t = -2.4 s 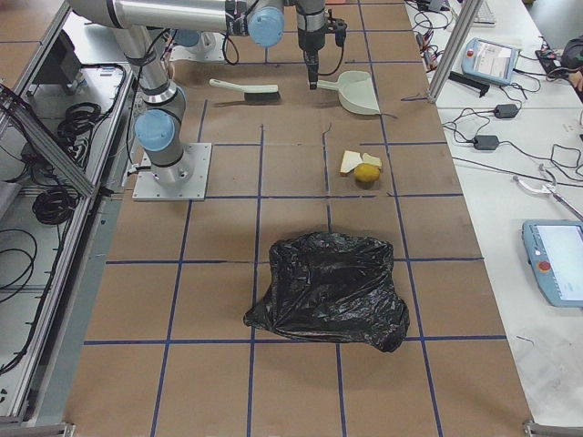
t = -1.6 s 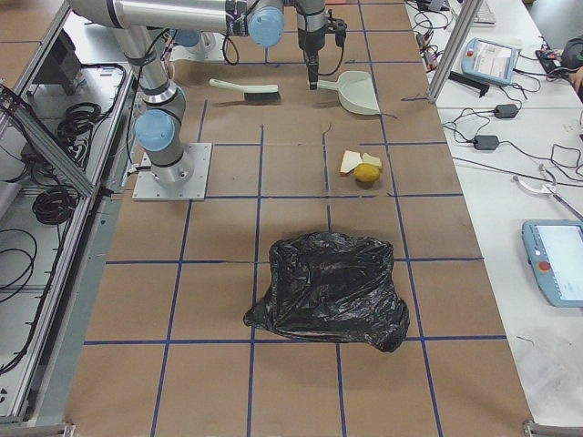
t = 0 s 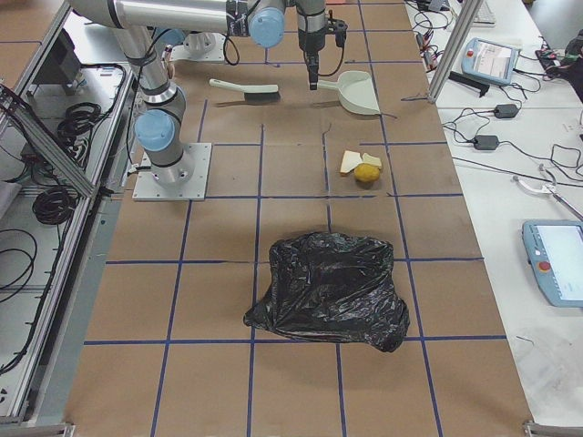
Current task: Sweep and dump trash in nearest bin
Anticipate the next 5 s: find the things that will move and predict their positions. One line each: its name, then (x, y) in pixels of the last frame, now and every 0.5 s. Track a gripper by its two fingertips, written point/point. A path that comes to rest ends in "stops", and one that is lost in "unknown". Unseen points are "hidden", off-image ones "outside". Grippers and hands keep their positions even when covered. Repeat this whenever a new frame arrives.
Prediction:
robot's left gripper: (265, 25)/(266, 37) (255, 42)/(255, 54) (252, 48)/(252, 60) (245, 58)/(243, 70) (238, 63)/(237, 75) (235, 69)/(233, 81) (235, 75)/(231, 88) (232, 77)/(229, 90) (230, 79)/(229, 90) stops

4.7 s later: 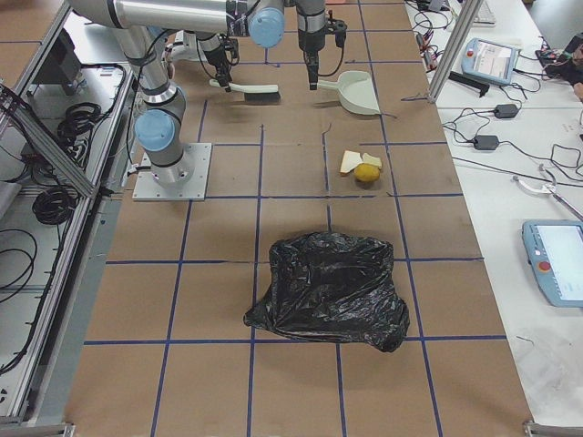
pale hand brush with black bristles: (252, 91) (252, 91) (252, 90) (253, 86) (253, 82) (263, 70) (275, 56) (288, 39) (296, 26) hidden hidden
robot's left gripper: (230, 81)/(229, 91) (231, 83)/(230, 91) (231, 85)/(230, 89) (230, 85)/(229, 88) (230, 78)/(229, 82) (240, 63)/(239, 67) (254, 48)/(253, 52) (268, 31)/(267, 35) (286, 16)/(286, 19) (295, 11)/(295, 14) (299, 12)/(298, 15)
robot's right gripper: (313, 72)/(313, 90) (313, 72)/(313, 90) (313, 72)/(313, 90) (313, 72)/(314, 90) (313, 72)/(314, 90) (313, 72)/(314, 90) (313, 72)/(314, 90) (313, 72)/(314, 90) (314, 72)/(315, 90) (322, 63)/(325, 80) (329, 53)/(332, 69)

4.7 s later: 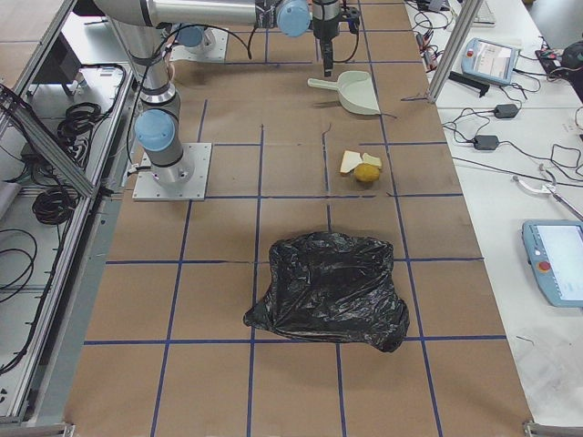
robot's right gripper: (325, 60)/(327, 77) (332, 50)/(334, 65) (335, 43)/(337, 58) (331, 51)/(333, 65) (330, 60)/(331, 74) (333, 70)/(334, 84) (331, 80)/(331, 93) (330, 82)/(330, 95) (331, 82)/(330, 95) (331, 87)/(331, 92) (331, 84)/(331, 88)

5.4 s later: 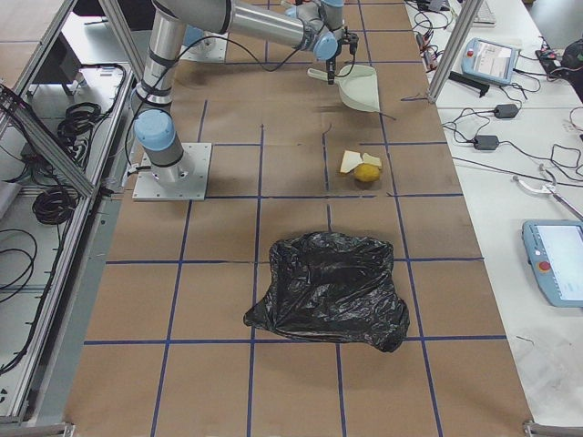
pale hand brush with black bristles: (311, 19) hidden hidden hidden hidden hidden hidden (318, 23) (316, 24) (315, 25) (319, 41)
pale green dustpan: (355, 86) (356, 82) (357, 79) (362, 96) (366, 113) (366, 136) (363, 161) (362, 183) (364, 193) (366, 202) (368, 205)
robot's right gripper: (330, 76)/(330, 80) (328, 68)/(328, 73) (330, 71)/(331, 76) (332, 82)/(334, 87) (337, 103)/(342, 108) (336, 134)/(344, 139) (340, 171)/(350, 174) (357, 196)/(368, 196) (366, 209)/(377, 208) (372, 213)/(383, 211) (379, 222)/(389, 220)

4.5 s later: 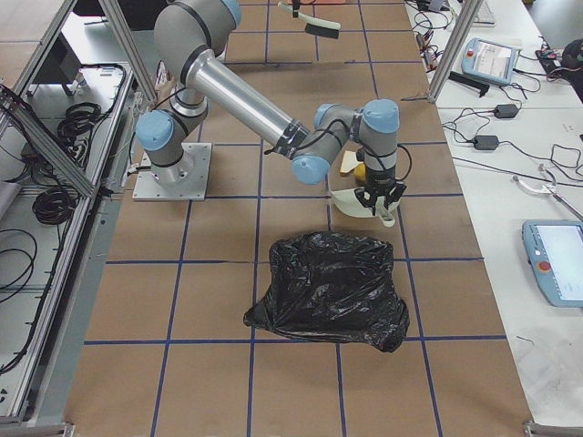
pale hand brush with black bristles: (315, 25) (320, 43) (325, 61) (338, 88) (349, 111) (351, 126) (352, 133) (352, 136) hidden hidden hidden
yellow-brown round lump: (366, 173) (366, 173) (366, 173) (366, 173) (366, 173) (366, 173) (366, 173) (366, 175) (366, 178) (365, 182) (364, 187)
robot's left gripper: (296, 15)/(296, 19) (295, 22)/(296, 26) (301, 47)/(301, 51) (318, 77)/(317, 80) (324, 102)/(324, 106) (328, 116)/(327, 120) (326, 124)/(326, 129) (327, 130)/(327, 134) (322, 146)/(322, 150) (319, 155)/(319, 160) (313, 173)/(313, 177)
robot's right gripper: (373, 214)/(383, 212) (379, 222)/(389, 221) (375, 225)/(385, 224) (371, 225)/(381, 224) stops

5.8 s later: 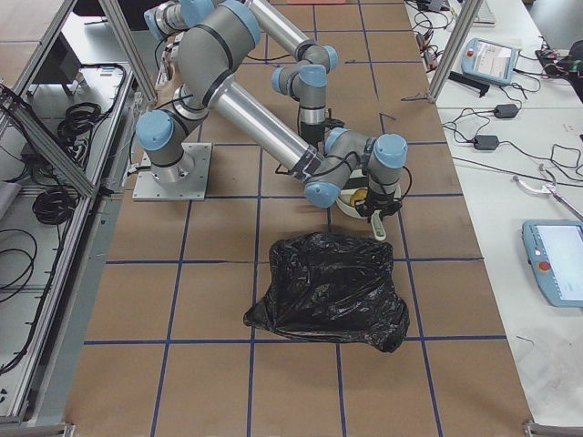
pale hand brush with black bristles: (350, 177) hidden hidden hidden hidden (351, 173) (351, 171) (339, 154) (322, 132) (300, 109) (278, 86)
pale green dustpan: (368, 204) (368, 200) (368, 197) (368, 197) (368, 196) (368, 194) (367, 192) stops
yellow-brown round lump: (363, 197) (362, 193) (362, 191) (364, 190) (366, 190) (367, 189) (366, 188) stops
robot's left gripper: (313, 171)/(314, 175) (322, 155)/(323, 159) (325, 149)/(326, 153) (325, 154)/(326, 159) (321, 162)/(322, 166) (319, 168)/(319, 171) (319, 164)/(319, 168) (313, 148)/(313, 152) (301, 126)/(301, 130) (276, 103)/(276, 108) (251, 78)/(251, 83)
robot's right gripper: (369, 220)/(378, 220) (369, 218)/(379, 217) (368, 215)/(378, 215) (368, 214)/(378, 214) (368, 214)/(378, 214) (367, 214)/(377, 214) (367, 211)/(376, 211) (367, 210)/(376, 210) stops

